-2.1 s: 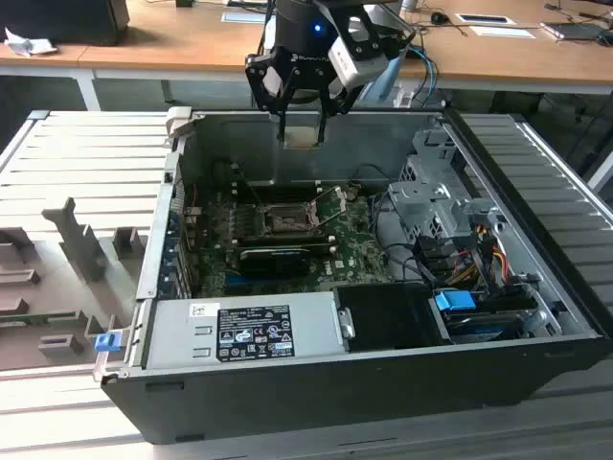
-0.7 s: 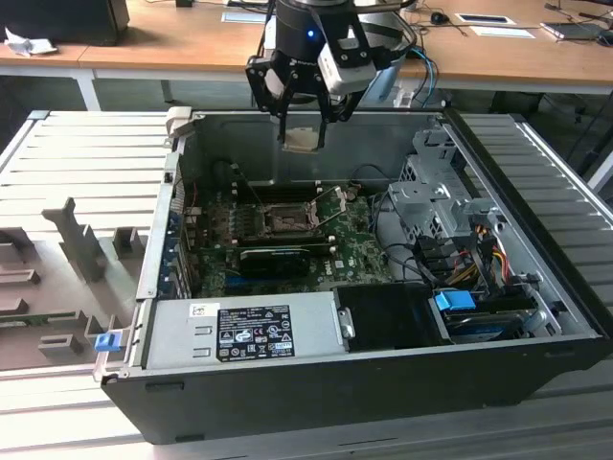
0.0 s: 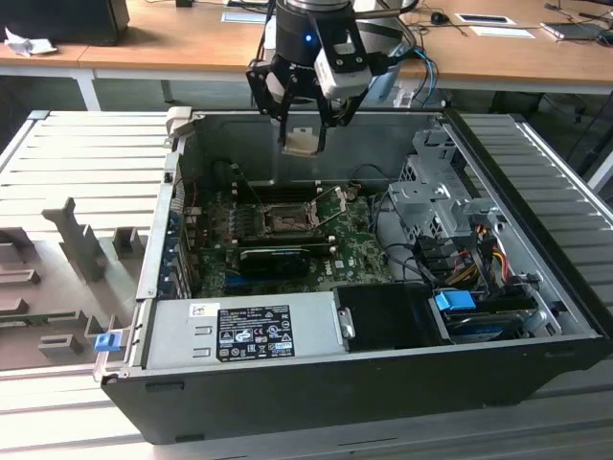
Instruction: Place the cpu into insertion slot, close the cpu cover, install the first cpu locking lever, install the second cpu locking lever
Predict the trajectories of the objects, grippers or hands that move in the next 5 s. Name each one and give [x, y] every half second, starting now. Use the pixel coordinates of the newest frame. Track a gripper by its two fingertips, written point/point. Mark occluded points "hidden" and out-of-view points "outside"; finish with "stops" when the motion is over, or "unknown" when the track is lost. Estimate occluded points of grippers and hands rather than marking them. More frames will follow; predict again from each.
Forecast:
gripper: [318, 155]/[286, 151] [319, 156]/[286, 151] [319, 157]/[287, 151] [320, 159]/[288, 151] [320, 161]/[290, 152] [321, 163]/[292, 152] [321, 164]/[293, 152] [321, 166]/[295, 152] [321, 168]/[297, 152] stops

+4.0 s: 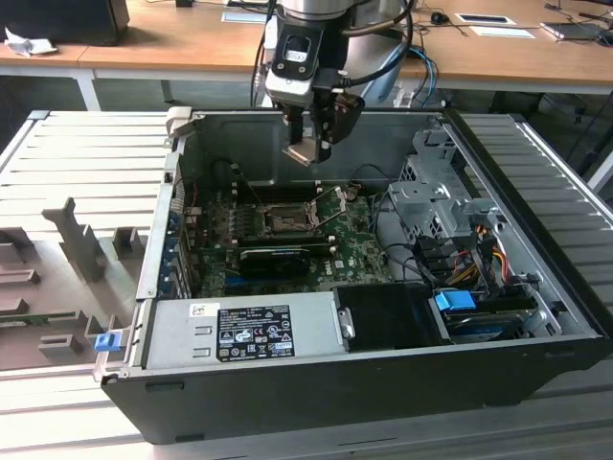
gripper: [321, 168]/[297, 152] [320, 169]/[299, 153] [320, 171]/[300, 154] [320, 174]/[300, 157] [320, 175]/[300, 158] [320, 175]/[300, 158] [319, 176]/[301, 158] [319, 177]/[301, 159] stops

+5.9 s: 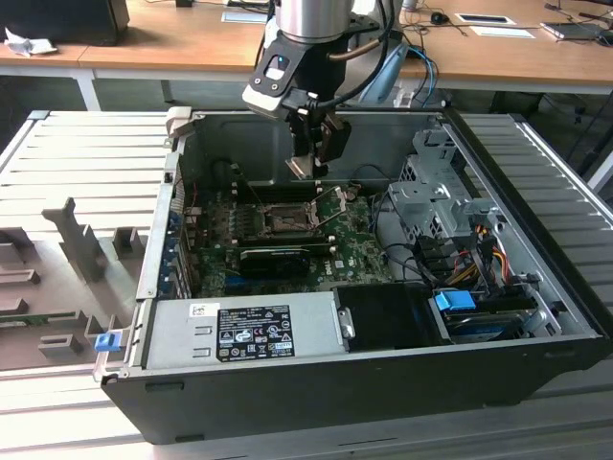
silver CPU chip: [306, 166] [306, 168] [305, 171] [305, 177] [305, 182] [305, 186] [302, 190] [297, 193] [292, 196] [290, 200] [289, 206]
gripper: [318, 184]/[303, 165] [318, 186]/[303, 167] [317, 189]/[302, 170] [316, 196]/[303, 176] [314, 199]/[305, 179] [312, 206]/[307, 185] [311, 210]/[306, 189] [300, 211]/[296, 190] [295, 214]/[291, 194] [293, 219]/[289, 199] [292, 225]/[289, 206]

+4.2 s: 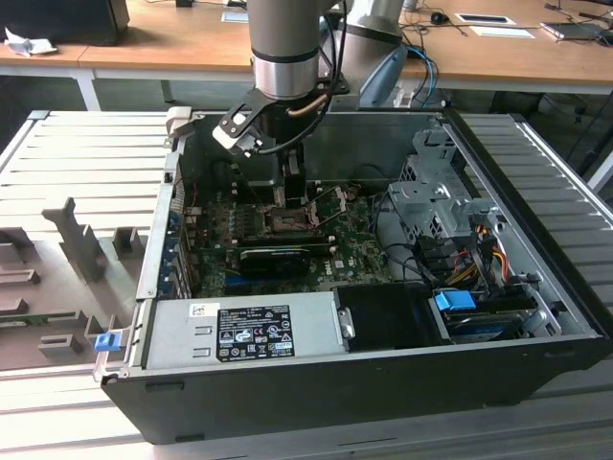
silver CPU chip: [290, 197] [290, 203] [289, 208] [288, 213] [288, 215] stops
gripper: [294, 216]/[290, 196] [293, 222]/[289, 202] [292, 227]/[289, 207] [292, 231]/[289, 211] [291, 234]/[289, 214] [291, 236]/[289, 216] [291, 236]/[289, 216] [291, 236]/[289, 216] [291, 237]/[288, 214] [291, 234]/[289, 213] [290, 223]/[290, 221]

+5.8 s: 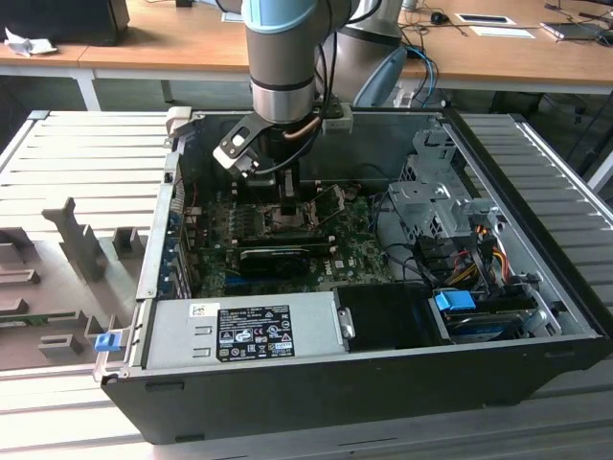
gripper: [290, 221]/[290, 220] [291, 220]/[291, 220] [301, 220]/[301, 220] [302, 213]/[302, 212] [302, 207]/[302, 207] [303, 203]/[303, 203] [304, 200]/[304, 200] [313, 200]/[313, 200] [325, 199]/[325, 199] [338, 199]/[338, 198] [348, 198]/[348, 198]

